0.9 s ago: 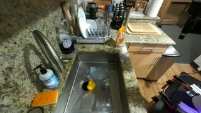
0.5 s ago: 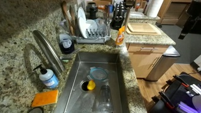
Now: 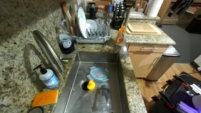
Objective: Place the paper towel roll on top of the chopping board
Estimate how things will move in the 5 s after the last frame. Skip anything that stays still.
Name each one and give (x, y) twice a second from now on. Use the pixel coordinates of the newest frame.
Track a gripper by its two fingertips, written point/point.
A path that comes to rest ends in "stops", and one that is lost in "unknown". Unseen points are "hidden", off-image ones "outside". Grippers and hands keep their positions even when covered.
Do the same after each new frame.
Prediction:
gripper: (177, 13)/(169, 15) (168, 12)/(161, 12) (160, 13)/(152, 14) (149, 9)/(141, 11) (148, 12)/(140, 13) (138, 12)/(131, 12) (136, 10)/(129, 11) (135, 14)/(128, 14) (134, 13)/(127, 13) (132, 14)/(128, 14) (131, 14)/(130, 14)

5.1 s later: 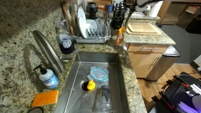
brown cardboard paper towel roll: (128, 19) (134, 10) (147, 13) (160, 17) (166, 21) (164, 18) (155, 15) (155, 16) (155, 18) (157, 19) (157, 19)
gripper: (131, 13)/(131, 13) (139, 2)/(139, 2) outside (171, 5)/(170, 5) (171, 13)/(171, 13) (168, 10)/(168, 10) (161, 7)/(160, 7) (155, 11)/(154, 11) (160, 10)/(160, 10) (163, 11)/(163, 11) (163, 14)/(158, 13)

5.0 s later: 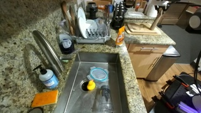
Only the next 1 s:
brown cardboard paper towel roll: (157, 19) (147, 23) (138, 25)
gripper: (163, 14)/(158, 13) (156, 13)/(148, 11) (152, 5)/(144, 2)

